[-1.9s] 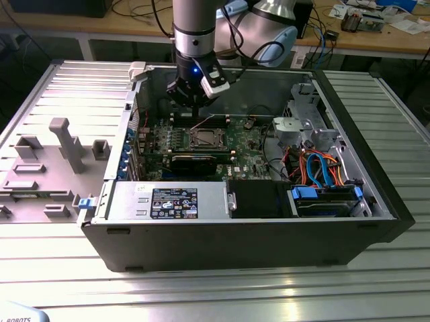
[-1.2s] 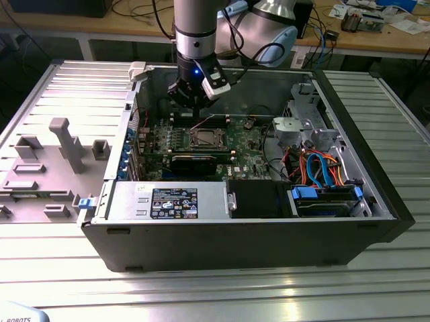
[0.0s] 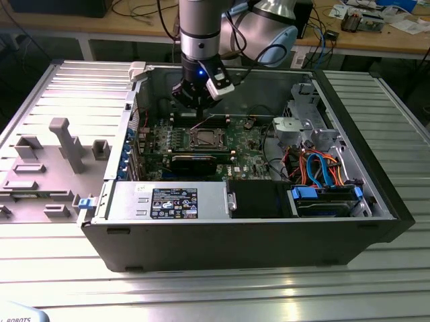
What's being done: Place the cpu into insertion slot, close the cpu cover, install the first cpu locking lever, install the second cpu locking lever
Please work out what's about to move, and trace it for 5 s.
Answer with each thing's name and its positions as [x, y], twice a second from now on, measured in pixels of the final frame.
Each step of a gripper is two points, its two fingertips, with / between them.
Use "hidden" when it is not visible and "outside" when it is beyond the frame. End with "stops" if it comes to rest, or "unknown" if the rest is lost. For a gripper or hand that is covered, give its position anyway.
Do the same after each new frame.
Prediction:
gripper: [199, 119]/[199, 119] [201, 119]/[200, 119] [202, 119]/[202, 119] [204, 119]/[204, 119] [205, 119]/[205, 119] [207, 120]/[207, 120] [208, 120]/[208, 120] [209, 121]/[209, 121] [210, 121]/[210, 121] stops

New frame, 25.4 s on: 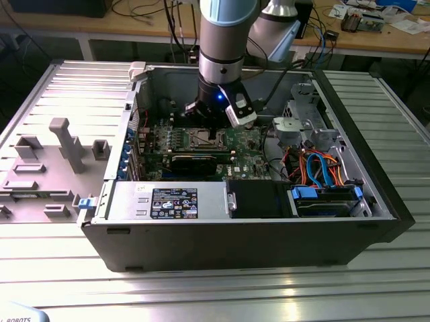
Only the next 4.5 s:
gripper: [213, 136]/[212, 136] [211, 138]/[211, 138] [211, 139]/[210, 139] [208, 140]/[208, 140] [203, 140]/[203, 140] [200, 141]/[200, 141] [195, 143]/[194, 143] [193, 144]/[192, 144] stops

